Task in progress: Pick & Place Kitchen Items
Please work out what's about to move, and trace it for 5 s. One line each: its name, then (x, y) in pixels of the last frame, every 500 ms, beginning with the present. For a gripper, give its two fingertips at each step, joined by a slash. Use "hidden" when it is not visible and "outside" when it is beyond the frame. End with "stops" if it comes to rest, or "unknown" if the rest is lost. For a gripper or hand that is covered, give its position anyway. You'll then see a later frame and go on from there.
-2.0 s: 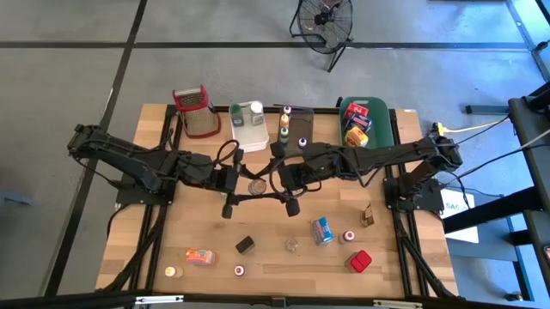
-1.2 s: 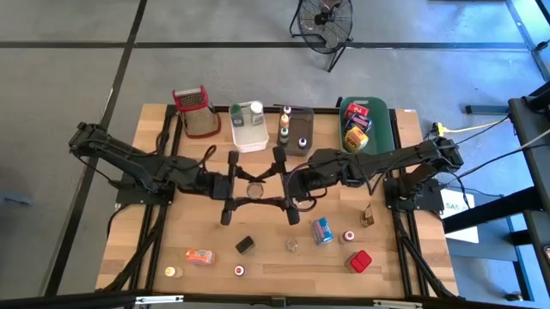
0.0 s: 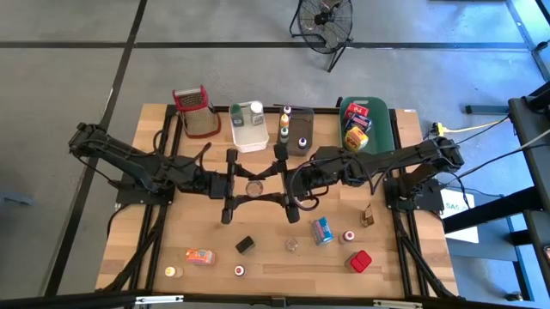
clear spice jar with silver lid: (254, 188) (255, 187) (261, 185) (270, 185) (276, 186) (273, 189) (270, 191) (267, 195) (267, 196) stops
robot's left gripper: (266, 178)/(265, 194) (267, 175)/(266, 194) (266, 173)/(266, 192) (254, 160)/(256, 175) (263, 182)/(260, 194) (269, 189)/(265, 199) (268, 192)/(262, 201) (273, 192)/(265, 201) (273, 194)/(266, 202) (272, 192)/(264, 201) (273, 197)/(264, 205)
robot's right gripper: (253, 200)/(249, 185) (253, 200)/(249, 185) (258, 193)/(256, 177) (275, 180)/(275, 166) (274, 196)/(272, 184) (269, 199)/(267, 188) (268, 200)/(266, 189) (268, 204)/(265, 193) stops

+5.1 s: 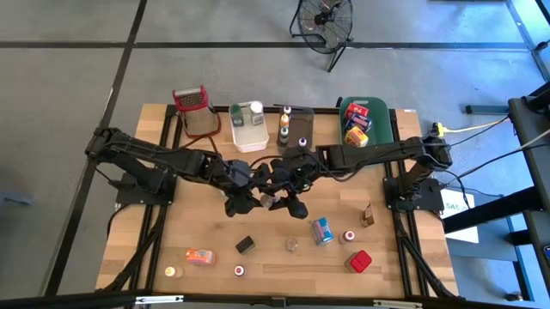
clear spice jar with silver lid: (269, 200) (268, 199) (267, 198) (267, 199) (268, 199) (266, 196) (263, 191) (259, 186) hidden hidden hidden
robot's left gripper: (273, 198)/(264, 207) (274, 197)/(265, 206) (276, 195)/(267, 205) (277, 196)/(268, 207) (279, 199)/(270, 208) (278, 202)/(270, 209) (278, 201)/(270, 208) (268, 191)/(262, 199) (253, 148)/(250, 158) (240, 117)/(243, 125) (247, 127)/(249, 135)
robot's right gripper: (269, 207)/(265, 196) (269, 206)/(265, 195) (268, 206)/(264, 195) (268, 206)/(264, 195) (269, 206)/(266, 195) (269, 206)/(265, 195) (268, 204)/(264, 190) (276, 195)/(276, 173) (290, 204)/(292, 181) (300, 203)/(305, 180) (300, 203)/(305, 180)

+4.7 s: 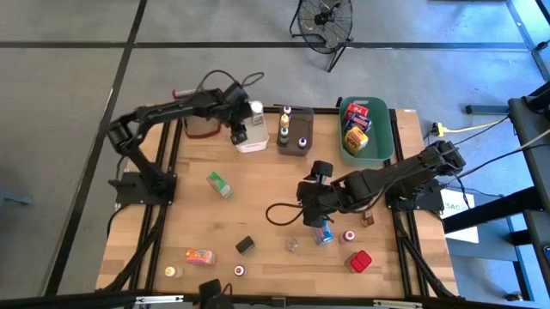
robot's left gripper: (243, 123)/(245, 131) (248, 130)/(250, 138) (247, 130)/(250, 139) (247, 130)/(250, 141) (244, 125)/(248, 137) (244, 137)/(247, 149) (242, 144)/(244, 158) (238, 143)/(240, 158) stops
robot's right gripper: (300, 203)/(305, 180) (300, 203)/(304, 180) (300, 203)/(304, 180) (300, 203)/(304, 180) (300, 204)/(304, 181) (311, 225)/(319, 206) (320, 222)/(335, 208) (316, 228)/(332, 214) (315, 233)/(329, 218) (320, 227)/(328, 218) (324, 218)/(329, 213)

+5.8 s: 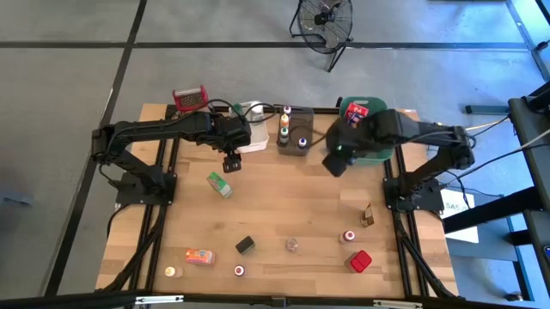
blue box: hidden (364, 150) (358, 142) (354, 140) (353, 139) (355, 141) stops
robot's right gripper: (335, 154)/(340, 148) (370, 151)/(375, 146) (366, 141)/(370, 135) (363, 143)/(367, 137) (359, 143)/(363, 137) (359, 145)/(362, 139) (359, 144)/(362, 139) (356, 147)/(359, 141) (354, 146)/(357, 141) (352, 146)/(354, 140) (351, 143)/(356, 132)

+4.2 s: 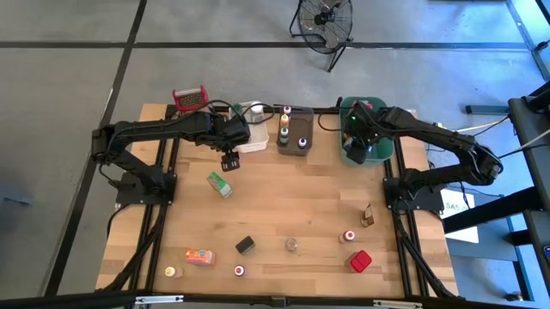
robot's left gripper: (232, 140)/(236, 154) (232, 140)/(236, 154) (232, 140)/(236, 154) (231, 140)/(234, 155) (228, 144)/(232, 158) (228, 149)/(231, 164) (233, 152)/(235, 167) (234, 154)/(236, 169) (238, 156)/(240, 171) (250, 167)/(248, 181) (255, 173)/(252, 185)
robot's right gripper: (353, 146)/(356, 141) (350, 146)/(353, 138) (350, 137)/(355, 126) (347, 151)/(352, 139) (350, 186)/(355, 175) (360, 199)/(370, 191) (361, 214)/(372, 208) (365, 214)/(376, 209) (368, 217)/(375, 213) (367, 215)/(368, 214) (356, 207)/(356, 207)

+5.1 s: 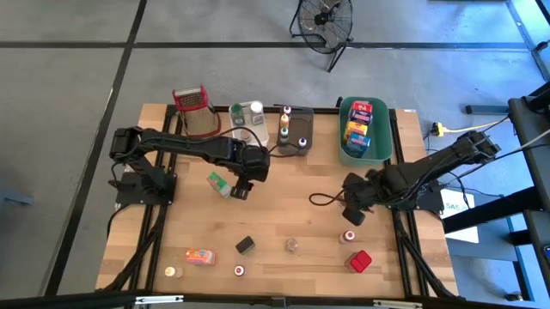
small brown packet: hidden (313, 191) (298, 189) (297, 188) (295, 187) (295, 186) (295, 186) (294, 185) (292, 183) hidden (247, 117)
robot's left gripper: (257, 174)/(254, 185) (283, 184)/(279, 196) (298, 185)/(295, 198) (305, 185)/(302, 198) (305, 179)/(303, 192) (305, 179)/(303, 192) (305, 182)/(303, 191) (303, 186)/(303, 188) (301, 187)/(301, 187) (286, 169)/(286, 169) (254, 116)/(254, 116)
robot's right gripper: (353, 202)/(353, 202) (322, 189)/(322, 189) (309, 189)/(309, 189) (306, 188)/(306, 188) (302, 189)/(302, 189) (302, 189)/(302, 189) (302, 189)/(302, 189) (302, 188)/(302, 188) (302, 185)/(303, 182) (312, 175)/(313, 171) (317, 180)/(319, 177)

